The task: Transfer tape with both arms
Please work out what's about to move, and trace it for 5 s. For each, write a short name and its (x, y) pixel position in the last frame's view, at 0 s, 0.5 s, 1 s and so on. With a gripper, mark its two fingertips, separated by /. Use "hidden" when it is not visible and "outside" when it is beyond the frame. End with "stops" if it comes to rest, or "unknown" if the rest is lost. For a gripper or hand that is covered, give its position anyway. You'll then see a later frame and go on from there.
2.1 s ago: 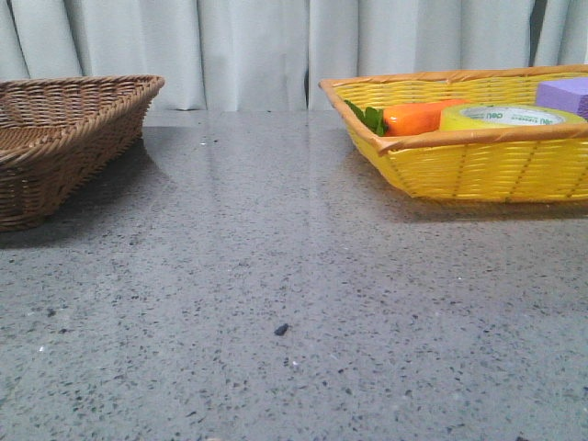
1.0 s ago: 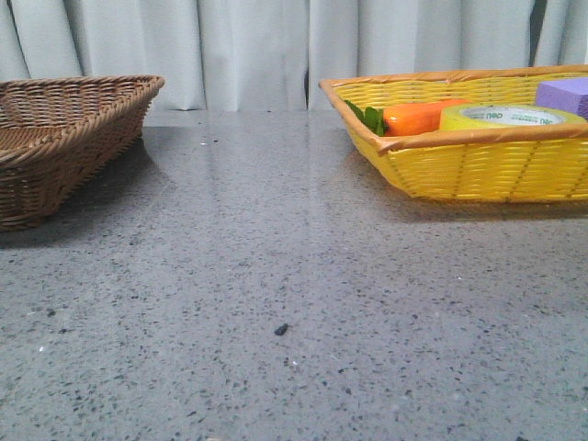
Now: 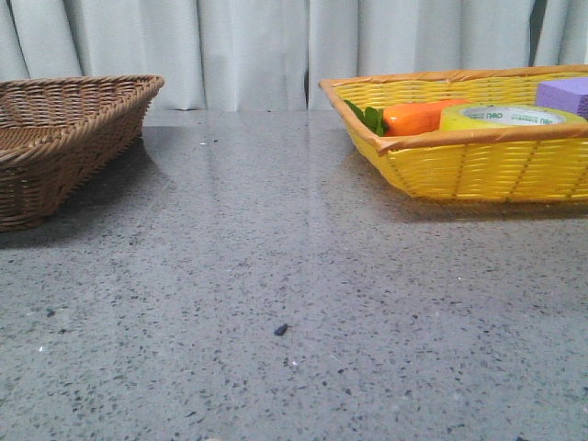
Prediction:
yellow tape roll: (513, 144) (513, 144) (513, 144) (513, 144) (513, 144) (513, 144) (513, 144) (515, 144) (494, 87) (425, 49) (328, 114)
right gripper: outside outside outside outside outside outside (438, 143)/(483, 134) (446, 144)/(479, 135) (424, 80)/(456, 72) (357, 41)/(388, 32) (260, 111)/(294, 100)

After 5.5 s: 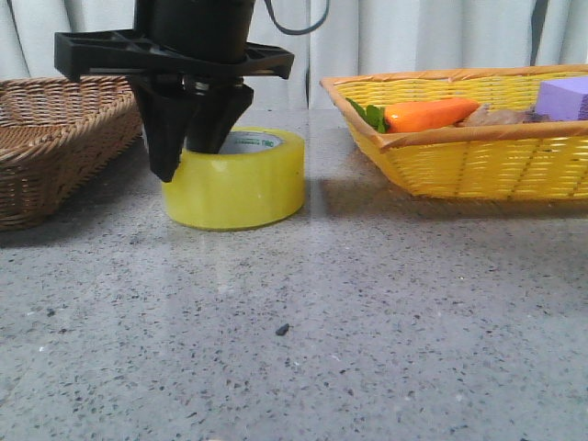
yellow tape roll: (232, 179) (232, 179) (232, 179) (232, 179) (232, 179) (230, 179) (219, 173) (205, 144) hidden (5, 54) (11, 129)
left gripper: outside outside outside outside (262, 112)/(197, 95) (279, 195)/(225, 180) (273, 197)/(242, 181) (262, 167)/(230, 152) outside outside (38, 126)/(2, 121)

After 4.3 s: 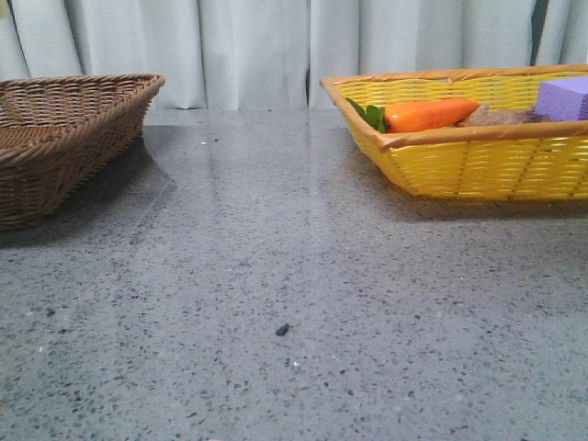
yellow tape roll: (2, 7) (9, 123) (15, 138) stops
left gripper: outside (31, 124)/(4, 117) (47, 130)/(0, 127) outside outside outside outside outside outside outside outside

